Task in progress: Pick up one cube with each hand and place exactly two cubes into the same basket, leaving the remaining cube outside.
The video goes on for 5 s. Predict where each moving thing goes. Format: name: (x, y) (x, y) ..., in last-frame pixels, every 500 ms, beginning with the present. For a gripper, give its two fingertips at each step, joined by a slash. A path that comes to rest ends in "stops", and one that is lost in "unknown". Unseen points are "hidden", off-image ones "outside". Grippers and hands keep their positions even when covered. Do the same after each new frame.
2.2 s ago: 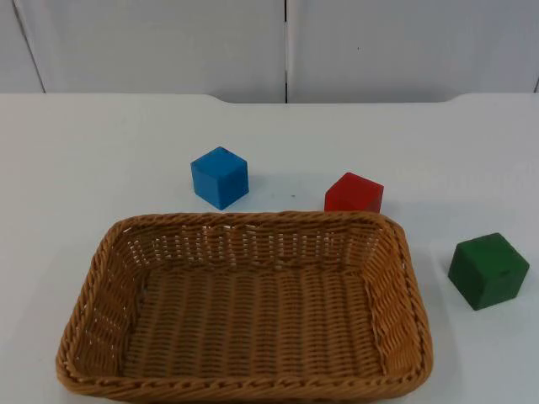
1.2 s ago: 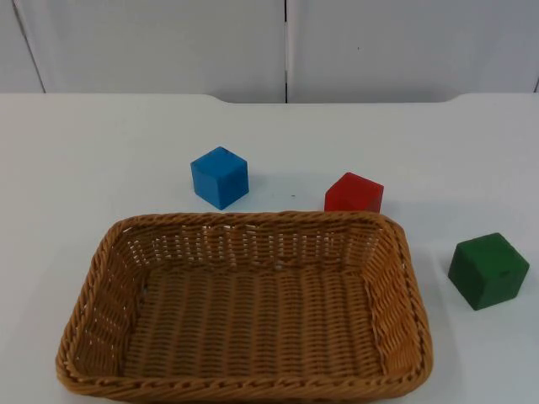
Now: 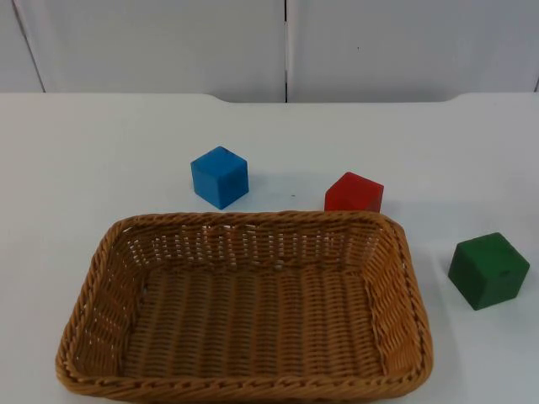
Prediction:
robot's left gripper: outside outside outside outside/(55, 27) (121, 71)/(191, 78) (165, 101)/(227, 110) (189, 115)/(245, 129) (193, 136)/(245, 155) (195, 161)/(244, 181) (194, 174)/(242, 194) (194, 179)/(242, 199)
robot's right gripper: outside outside outside outside (522, 192)/outside (506, 198)/outside (496, 215)/outside (466, 247)/(536, 225) (455, 264)/(521, 241) (441, 281)/(504, 257) (445, 276)/(496, 258)

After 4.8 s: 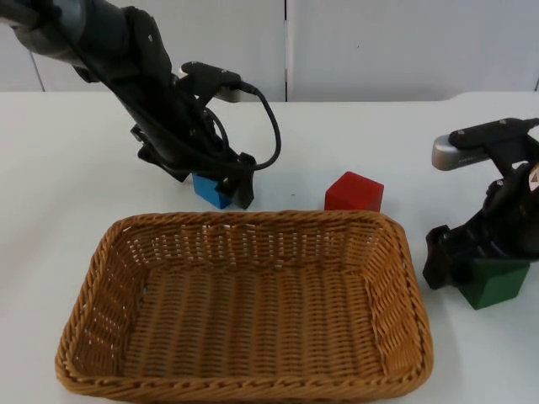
blue cube: (220, 178) (219, 162) (211, 98) (195, 30) (181, 12) (157, 41) (140, 90) (123, 141) (141, 209) (177, 241) (177, 261)
green cube: (488, 270) (492, 259) (513, 195) (535, 123) (537, 104) (532, 104) (505, 129) (458, 154) (384, 215) (358, 226) (342, 270)
robot's left gripper: (194, 179)/(242, 199) (204, 185)/(231, 196) (196, 106)/(226, 117) (177, 28)/(213, 37) outside/(199, 5) (129, 65)/(169, 74) (118, 108)/(159, 118) (97, 155)/(141, 165) (120, 229)/(163, 239) (149, 253)/(190, 270) (151, 270)/(190, 287)
robot's right gripper: (439, 278)/(502, 255) (458, 277)/(492, 265) (482, 188)/(520, 176) (537, 101)/outside outside outside (492, 118)/(535, 103) (436, 143)/(476, 125) (352, 213)/(390, 192) (330, 221)/(367, 201) (314, 266)/(350, 248)

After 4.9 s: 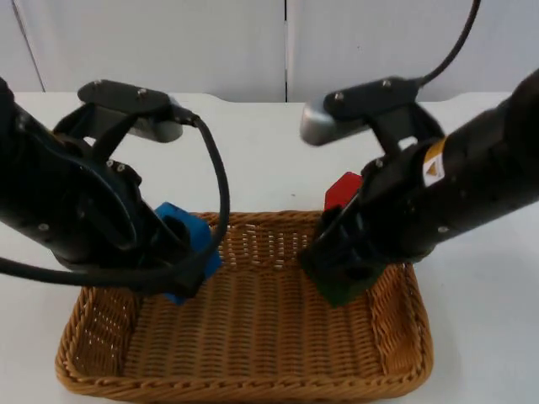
blue cube: (179, 252) (173, 296) (172, 306) (158, 323) (154, 327) stops
green cube: (344, 263) (336, 298) (334, 297) (325, 296) stops
robot's left gripper: (150, 265)/(190, 282) (148, 307)/(186, 325) (147, 317)/(184, 336) (136, 314)/(200, 347) (135, 201)/(208, 232) outside/(146, 15) outside outside outside outside outside
robot's right gripper: (317, 260)/(352, 242) (311, 297)/(345, 278) (309, 295)/(342, 276) (302, 297)/(346, 272) (301, 114)/(355, 97) outside outside outside outside outside outside

